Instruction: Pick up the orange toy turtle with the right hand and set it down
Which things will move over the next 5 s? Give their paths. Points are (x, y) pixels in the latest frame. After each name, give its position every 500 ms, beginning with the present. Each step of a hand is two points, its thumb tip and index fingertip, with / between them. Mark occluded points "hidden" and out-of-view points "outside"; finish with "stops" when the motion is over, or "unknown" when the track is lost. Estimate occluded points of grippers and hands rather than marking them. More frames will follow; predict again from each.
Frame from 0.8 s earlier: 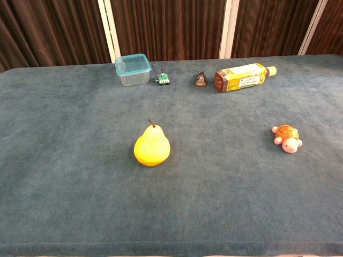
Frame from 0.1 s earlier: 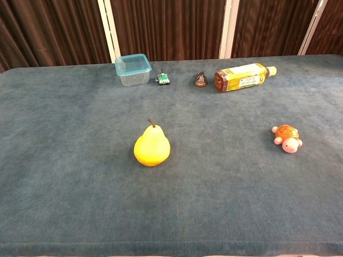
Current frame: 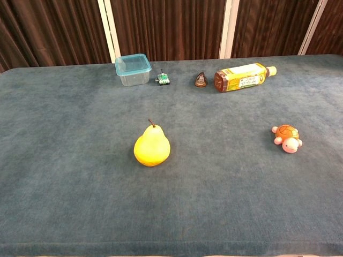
orange toy turtle: (287, 138) (287, 138) (287, 138) (285, 137) (289, 139) (297, 137) (300, 139) (300, 142) (300, 143) (307, 144) (313, 144)
right hand: outside (342, 127)/(328, 100) (319, 136)/(305, 107) (295, 144)/(283, 119) (290, 147)/(284, 130) (295, 144)/(294, 130) (303, 147)/(296, 117) (308, 149)/(294, 109) (304, 156)/(293, 127) (304, 155)/(303, 136) (307, 153)/(311, 138)

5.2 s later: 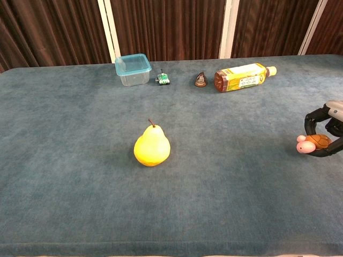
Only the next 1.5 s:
orange toy turtle: (315, 143) (305, 144) stops
right hand: (308, 153)/(311, 137) (324, 161)/(307, 123) outside outside

